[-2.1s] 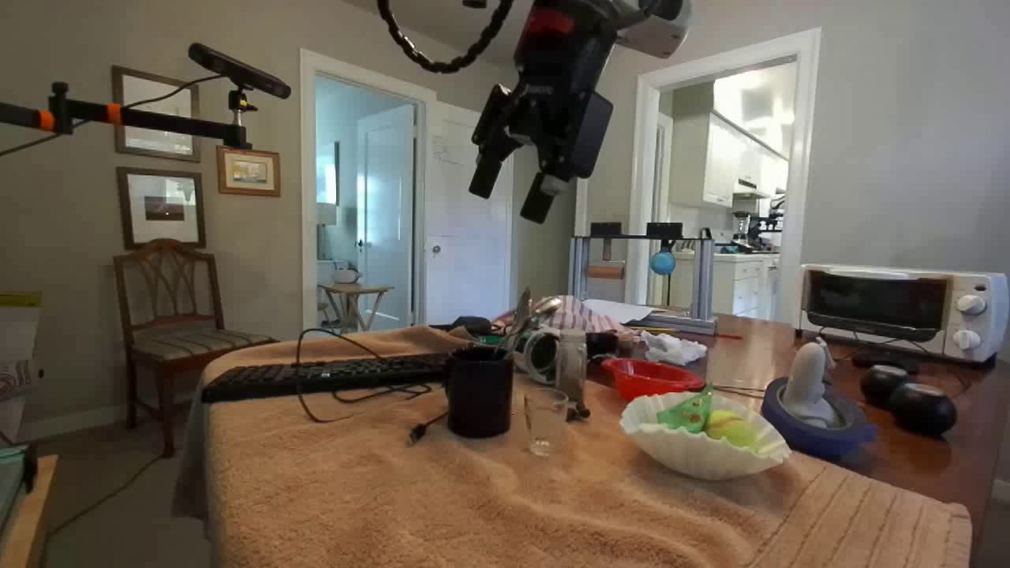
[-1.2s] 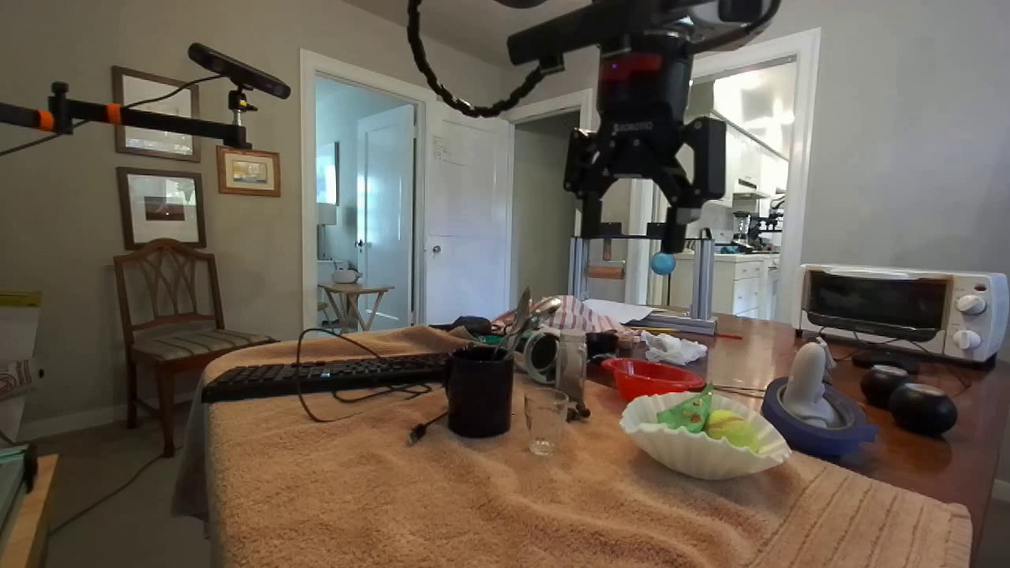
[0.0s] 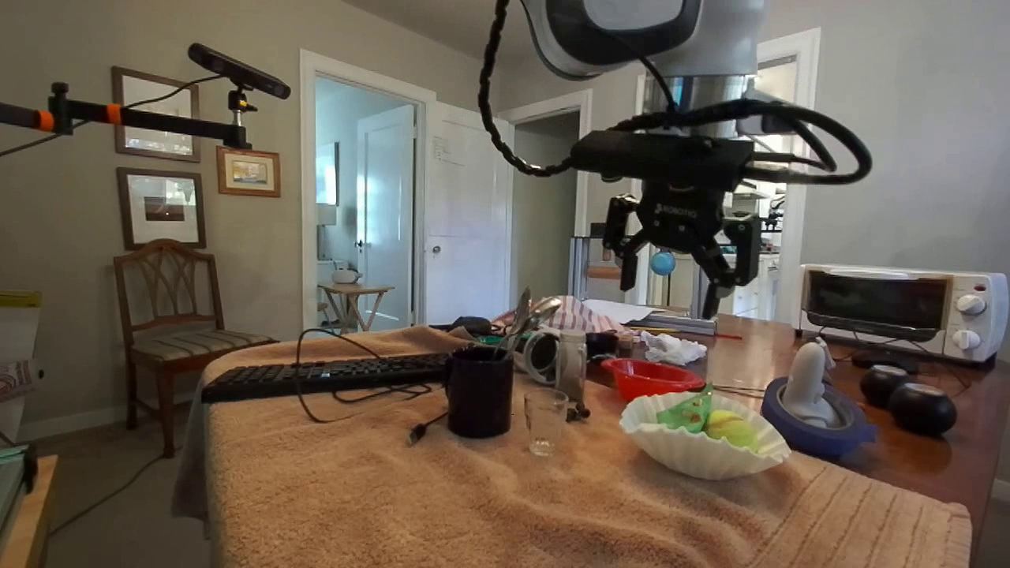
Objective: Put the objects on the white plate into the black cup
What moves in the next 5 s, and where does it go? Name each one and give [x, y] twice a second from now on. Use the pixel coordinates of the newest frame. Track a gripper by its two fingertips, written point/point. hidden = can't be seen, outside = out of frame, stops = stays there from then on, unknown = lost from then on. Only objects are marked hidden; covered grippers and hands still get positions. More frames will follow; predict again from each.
green plastic bag: [685, 415] [685, 415] [685, 415] [684, 417] [684, 420] [678, 404] [664, 355] [646, 293] [603, 266] [545, 255] [500, 248]
gripper: [708, 318]/[631, 293] [759, 383]/[671, 348] [746, 412]/[665, 372] [728, 423]/[665, 389] [710, 412]/[692, 402] [697, 395]/[696, 395] [691, 299]/[690, 299] [654, 242]/[654, 242] [646, 243]/[646, 243] [575, 235]/[574, 234] [503, 216]/[503, 216]

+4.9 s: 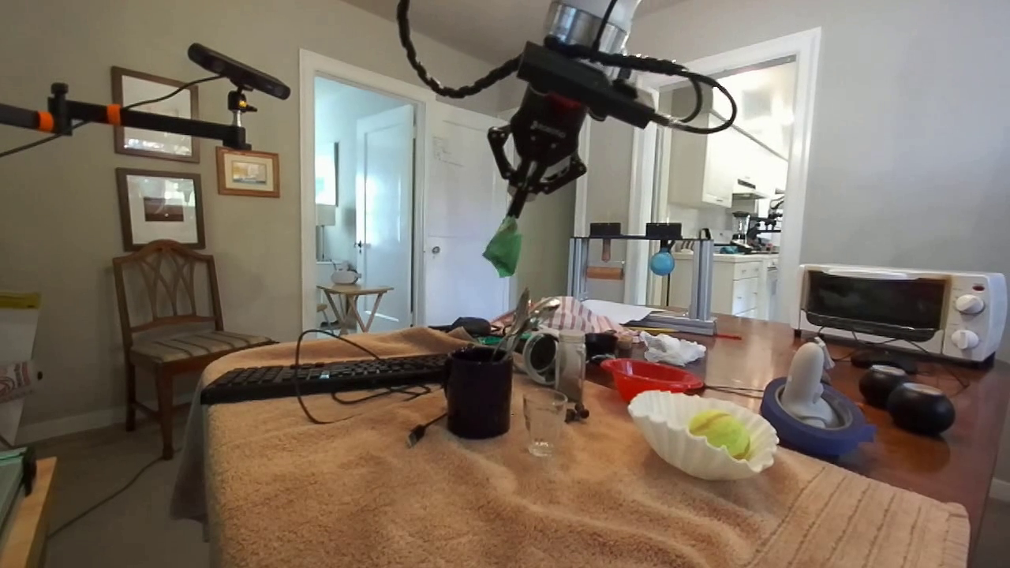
green plastic bag: [503, 248] [491, 250] [492, 259] [488, 269] [491, 275] [493, 284] [472, 307] [474, 325] [480, 336] [477, 341] [474, 346]
gripper: [514, 217]/[513, 217] [501, 218]/[500, 218] [500, 230]/[499, 229] [491, 243]/[491, 242] [504, 243]/[503, 243] [495, 254]/[495, 254] [478, 277]/[477, 277] [481, 293]/[481, 293] [495, 312]/[495, 312] [479, 331]/[478, 331] [463, 353]/[463, 353]

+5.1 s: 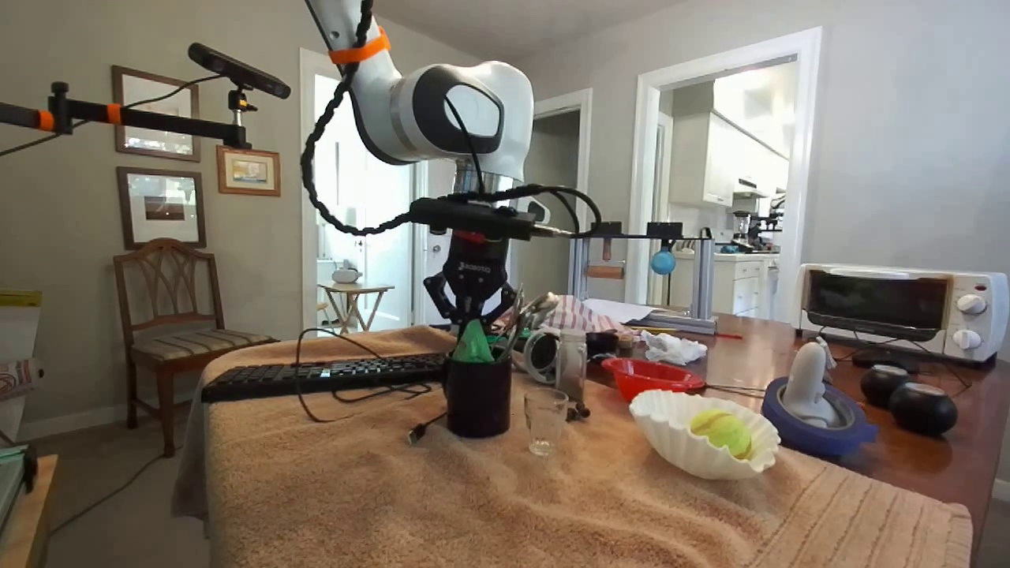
gripper: [464, 354]/[463, 354] [484, 336]/[457, 332] [497, 277]/[438, 273] [479, 291]/[429, 286] [488, 310]/[434, 303] [505, 318]/[448, 314] [516, 328]/[467, 326] [497, 333]/[479, 332] [484, 344]/[476, 344] [478, 367]/[470, 366] [495, 343]/[462, 341]

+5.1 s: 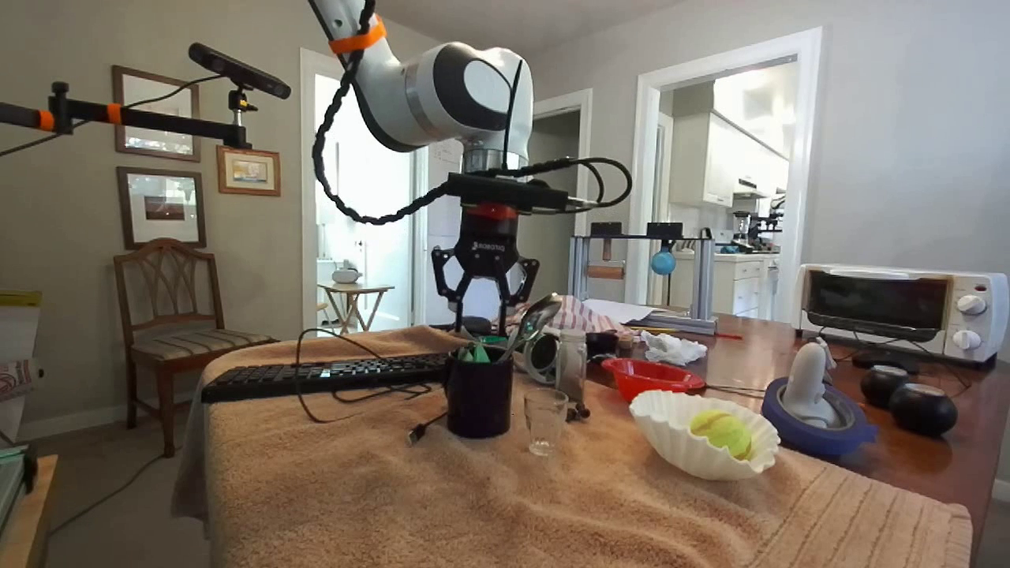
gripper: [499, 334]/[461, 332] [531, 255]/[468, 259] [546, 228]/[480, 232] [544, 230]/[479, 233] [553, 226]/[488, 230] [640, 240]/[568, 243] [656, 263]/[586, 261] [718, 341]/[659, 324] [745, 418]/[707, 391] [708, 438]/[699, 413] [714, 435]/[702, 412]

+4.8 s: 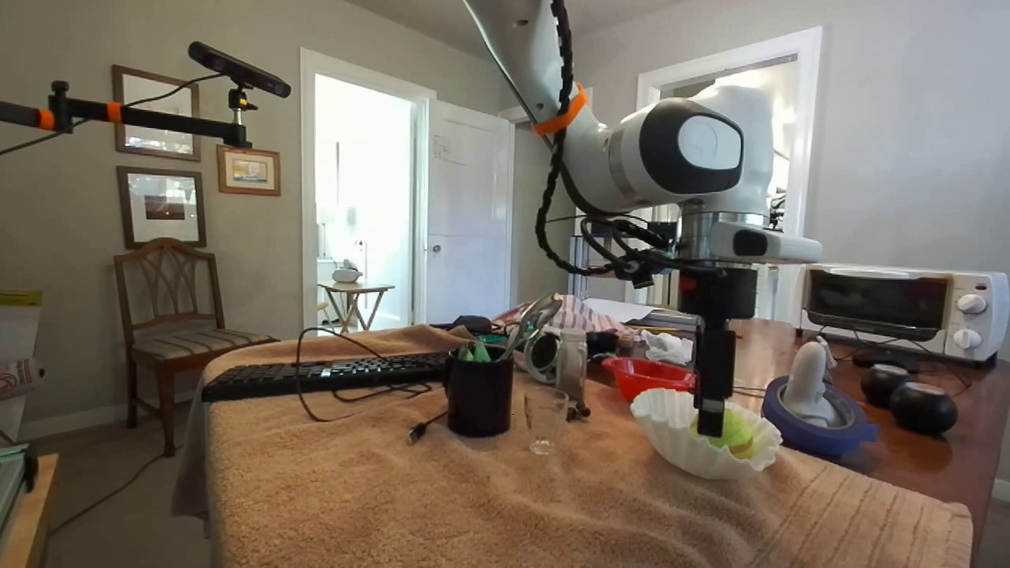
yellow-green tennis ball: [721, 437] [714, 434] [719, 437] [720, 437] [721, 437] [723, 431] [705, 392] [668, 361] [635, 344] [600, 348] [576, 346]
gripper: [711, 436]/[704, 413] [714, 437]/[693, 412] [712, 436]/[683, 408] [740, 435]/[706, 406] [739, 461]/[707, 430] [735, 464]/[710, 439] [718, 410]/[698, 390] [658, 367]/[658, 351] [641, 358]/[643, 343] [575, 369]/[580, 356] [577, 351]/[589, 341]

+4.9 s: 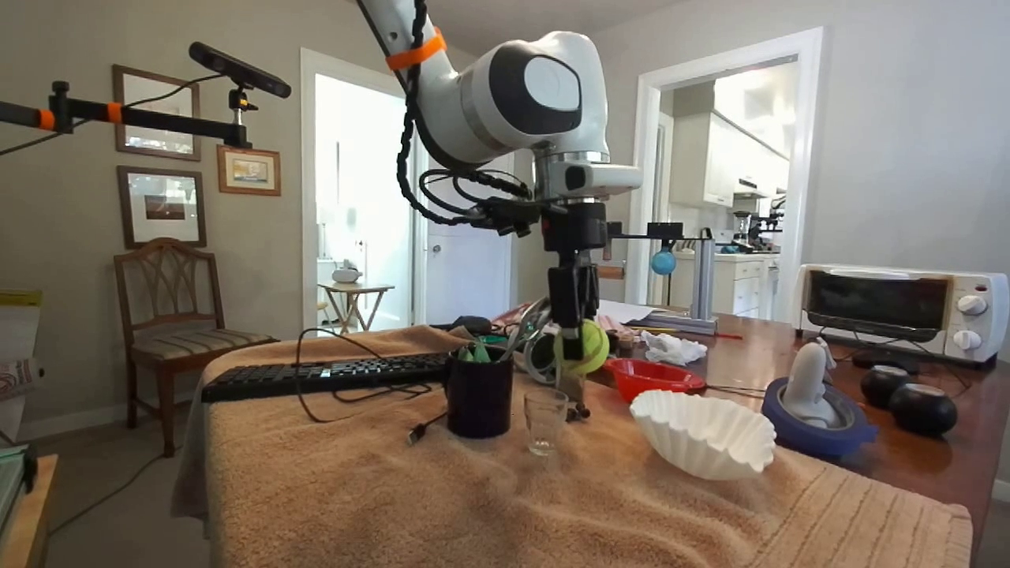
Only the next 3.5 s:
yellow-green tennis ball: [581, 347] [563, 341] [559, 343] [553, 355] [552, 370] stops
gripper: [576, 358]/[587, 347] [553, 353]/[572, 343] [549, 353]/[570, 343] [538, 368]/[562, 355] [536, 388]/[561, 374] [538, 392]/[562, 378] [529, 380]/[561, 362] [532, 349]/[564, 333]

